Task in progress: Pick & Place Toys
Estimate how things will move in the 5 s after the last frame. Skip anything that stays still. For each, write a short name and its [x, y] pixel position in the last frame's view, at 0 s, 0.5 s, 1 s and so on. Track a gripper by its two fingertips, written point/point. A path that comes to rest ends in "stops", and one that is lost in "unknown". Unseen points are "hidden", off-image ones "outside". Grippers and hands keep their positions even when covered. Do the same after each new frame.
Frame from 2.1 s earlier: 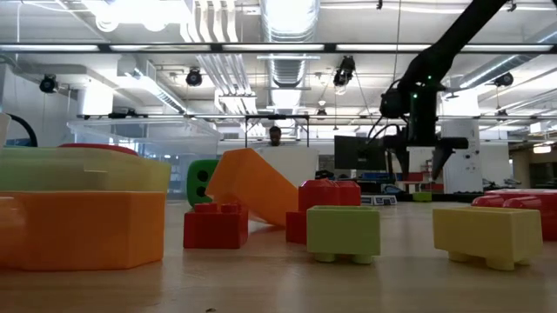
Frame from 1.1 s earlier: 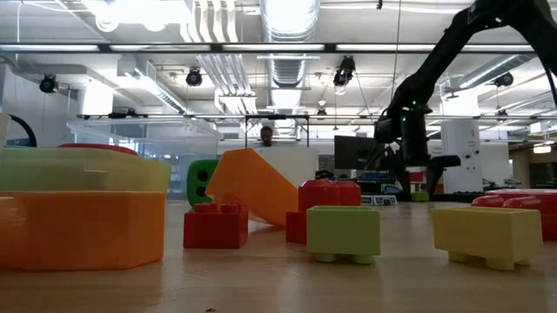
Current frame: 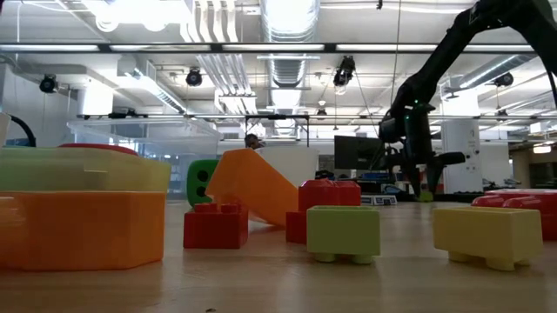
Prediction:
small lime green block: [425, 197] [422, 186] [419, 178] [415, 169] [414, 139] [402, 97] [357, 23] hidden hidden hidden hidden
robot's left gripper: outside outside [30, 48]/[34, 25] [39, 50]/[46, 29] [82, 57]/[97, 40] [141, 42]/[163, 18] outside outside outside outside outside
robot's right gripper: [422, 199]/[431, 198] [420, 183]/[429, 183] [414, 179]/[422, 179] [415, 169]/[422, 169] [425, 145]/[430, 147] [410, 106]/[414, 111] outside/[348, 6] outside outside outside outside

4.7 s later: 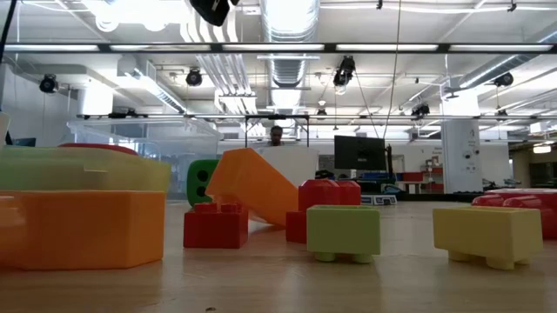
robot's left gripper: outside outside outside [77, 14]/[77, 0] outside outside outside outside outside outside outside
robot's right gripper: outside outside outside outside outside/[319, 18] outside/[325, 31] [324, 1]/[325, 32] [320, 2]/[326, 34] [319, 16]/[335, 48] [382, 18]/[372, 58] [488, 64]/[509, 100]

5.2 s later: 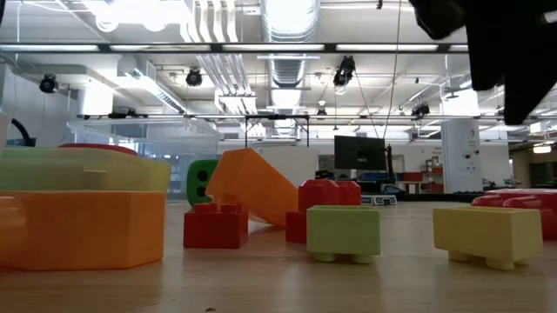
large red block: [524, 214] [524, 214] [524, 214] [528, 212] [533, 204] hidden hidden hidden hidden hidden hidden
robot's left gripper: outside [176, 23]/outside [177, 24]/outside [183, 28]/outside [185, 29]/outside [189, 20]/outside outside outside outside outside outside
robot's right gripper: [479, 94]/[509, 124] [481, 168]/[534, 187] [474, 200]/[527, 212] [486, 212]/[511, 217] [490, 212]/[492, 213] [387, 84]/[388, 85] outside outside outside outside outside

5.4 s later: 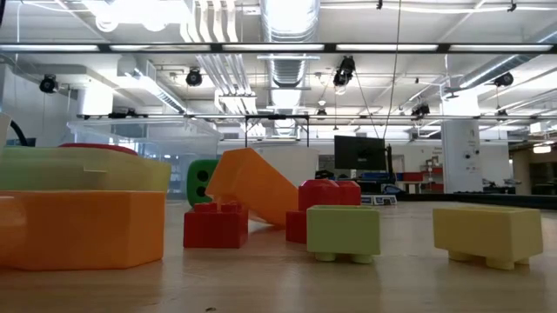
robot's right gripper: outside outside outside outside outside/[309, 19] outside/[313, 18] outside/[312, 16] outside/[312, 17] outside/[312, 16] outside/[310, 18] [298, 51]/[293, 80]

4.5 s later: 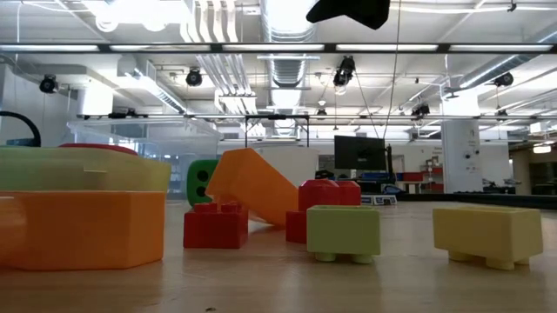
angular orange toy block: [252, 190] [252, 190] [252, 190] [251, 190] [248, 190] [245, 190] [244, 191] [240, 191] [226, 154] [170, 35] hidden
robot's right gripper: outside/[310, 18] [298, 51]/[293, 80] [276, 119]/[257, 130] [271, 159]/[251, 161] [284, 204]/[261, 200] [276, 206]/[267, 204] [285, 217]/[268, 212] [280, 223]/[273, 220] [263, 180]/[258, 188] [207, 51]/[205, 72] outside

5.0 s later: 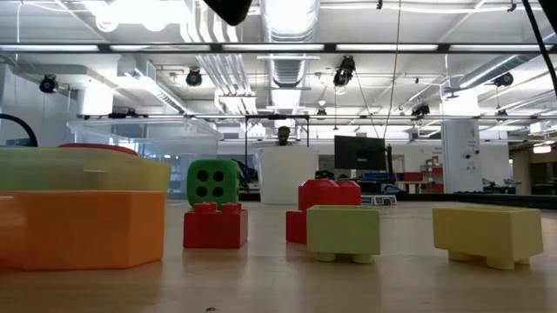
robot's right gripper: outside outside outside outside outside/[194, 13] [253, 13]/[253, 85] [285, 81]/[285, 129] [281, 70]/[281, 122] stops

